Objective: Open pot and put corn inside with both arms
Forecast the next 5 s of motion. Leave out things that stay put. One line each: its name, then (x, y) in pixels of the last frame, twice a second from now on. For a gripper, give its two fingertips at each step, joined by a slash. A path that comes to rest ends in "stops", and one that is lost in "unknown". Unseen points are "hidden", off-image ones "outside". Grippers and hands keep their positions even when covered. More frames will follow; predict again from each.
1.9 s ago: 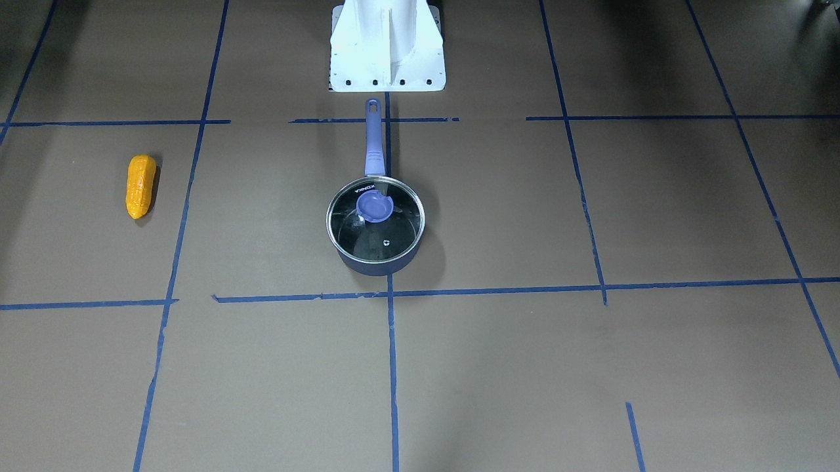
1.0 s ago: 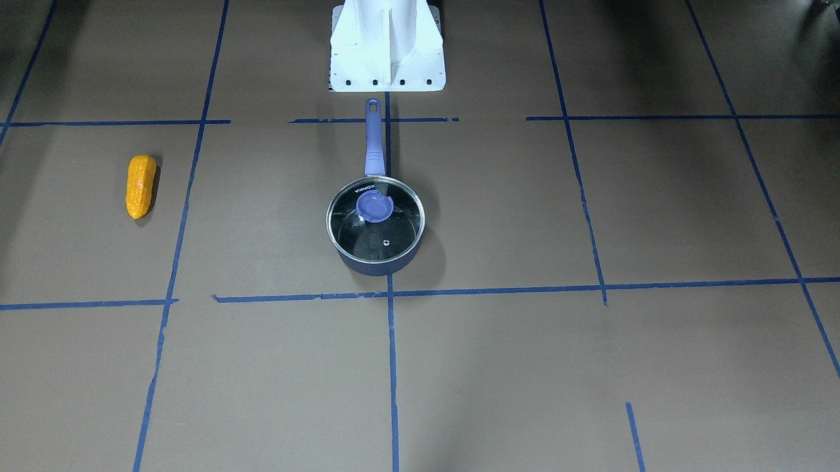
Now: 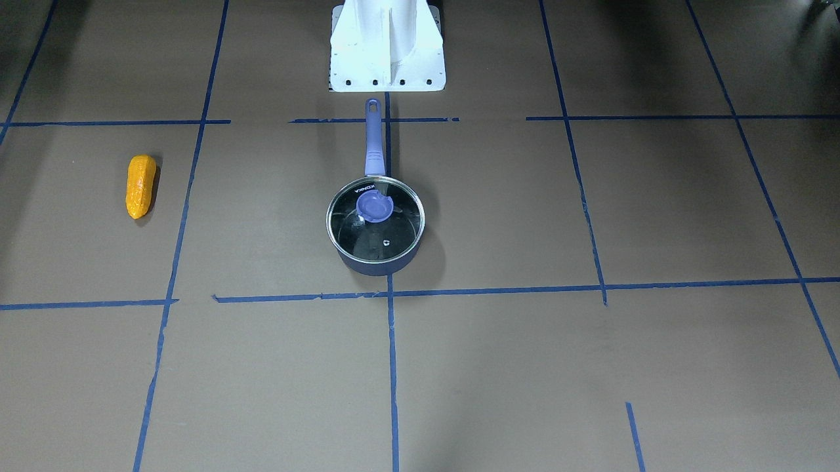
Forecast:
robot's left gripper: outside outside/(826, 154) outside/(780, 172) (747, 166)/(684, 156) (622, 141)/(564, 135) (524, 131)/(469, 130) (446, 160)/(391, 161) (408, 189)/(353, 190) (398, 199)/(345, 200) (399, 206)/(347, 207) (398, 213)/(346, 213)

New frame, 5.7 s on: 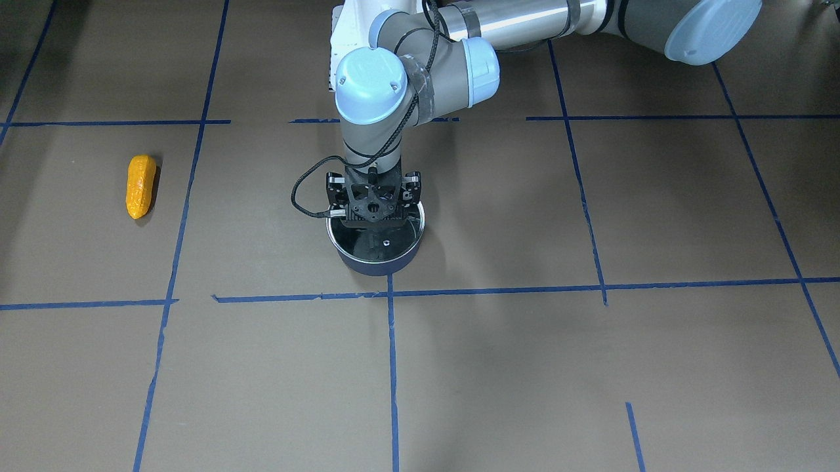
glass lid with blue knob: (375, 218) (416, 213) (456, 209) (497, 205) (508, 209) (517, 213) (522, 213) (520, 209) stops
robot's left gripper: (397, 213)/(349, 214) (388, 210)/(351, 209) (422, 206)/(385, 206) (514, 196)/(479, 194) (545, 189)/(511, 188) (539, 203)/(508, 202) (537, 207)/(506, 207) (535, 203)/(505, 202) (536, 201)/(504, 200) (543, 199)/(499, 197) (552, 193)/(507, 192)
robot's right gripper: outside outside outside outside outside outside (7, 207)/outside (52, 210)/(2, 214) (62, 209)/(12, 214) (81, 212)/(30, 216) (127, 210)/(79, 213)

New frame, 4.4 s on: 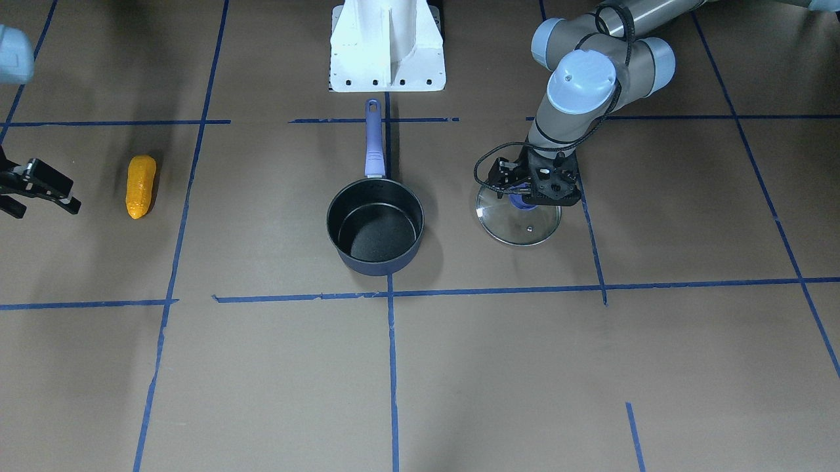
yellow corn cob: (140, 186) (140, 186) (140, 186) (140, 186) (140, 186) (140, 186) (153, 192) (174, 200) (246, 203) (309, 206) (349, 211)
robot's left gripper: (543, 199)/(499, 197) (551, 194)/(505, 193) (557, 189)/(510, 187) (559, 187)/(511, 185) (559, 185)/(511, 182) (558, 184)/(511, 182) (566, 183)/(518, 180) (609, 190)/(560, 182) (694, 195)/(644, 183) (758, 193)/(706, 178) (791, 193)/(737, 178)
robot's right gripper: (76, 211)/(25, 215) (122, 212)/(74, 214) (148, 194)/(102, 197) (158, 181)/(114, 185) (161, 181)/(120, 184) (153, 185)/(134, 186) (153, 183)/(134, 185) (187, 196)/(168, 198) (259, 197)/(238, 199) (332, 205)/(311, 206) (365, 205)/(345, 205)

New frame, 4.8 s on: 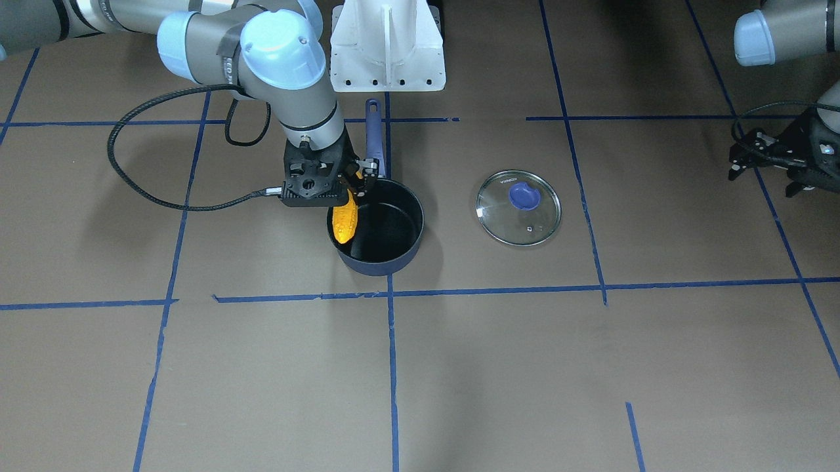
yellow corn cob: (346, 208) (356, 217) (365, 225) (371, 231) stops
robot's left gripper: (783, 192)/(730, 177) (800, 194)/(746, 179) (813, 193)/(760, 179) outside/(789, 179) outside outside stops
robot's right gripper: (359, 205)/(338, 205) (377, 209)/(356, 210) (393, 207)/(350, 208) (393, 207)/(341, 208) (346, 225)/(291, 226) (231, 246)/(172, 253) (72, 255)/(10, 266) outside outside outside outside

